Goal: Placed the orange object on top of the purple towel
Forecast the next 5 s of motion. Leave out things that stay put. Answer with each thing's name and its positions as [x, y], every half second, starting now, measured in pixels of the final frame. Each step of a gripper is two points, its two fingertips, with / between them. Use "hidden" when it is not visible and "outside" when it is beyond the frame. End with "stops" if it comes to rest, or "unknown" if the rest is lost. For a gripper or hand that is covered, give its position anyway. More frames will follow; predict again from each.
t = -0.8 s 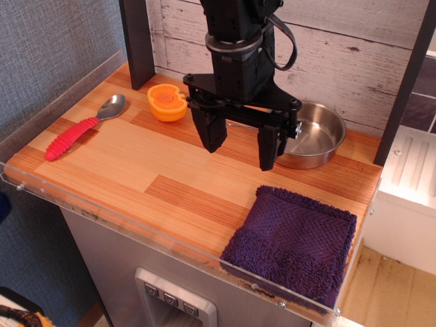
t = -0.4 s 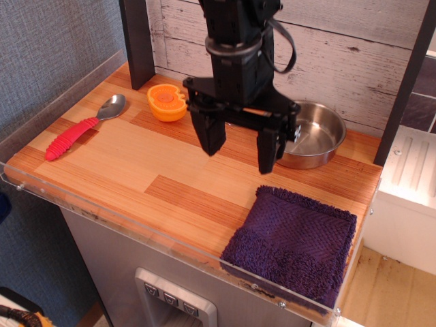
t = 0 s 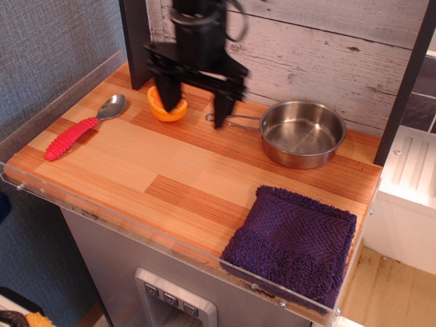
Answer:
orange toy pumpkin half: [168, 103] [168, 103] [168, 103] [165, 105] [163, 109] [178, 77] [243, 123] [287, 181] [302, 222] [291, 233] [294, 232]
black robot gripper: [170, 111]/[218, 127] [154, 110]/[201, 119] [138, 105]/[183, 109] [137, 113]/[181, 115] [142, 120]/[177, 120] [159, 89]/[193, 93] [220, 129]/[260, 142] [261, 184]/[302, 202] [276, 221]/[317, 244] [255, 217]/[303, 244] [231, 174]/[282, 196]

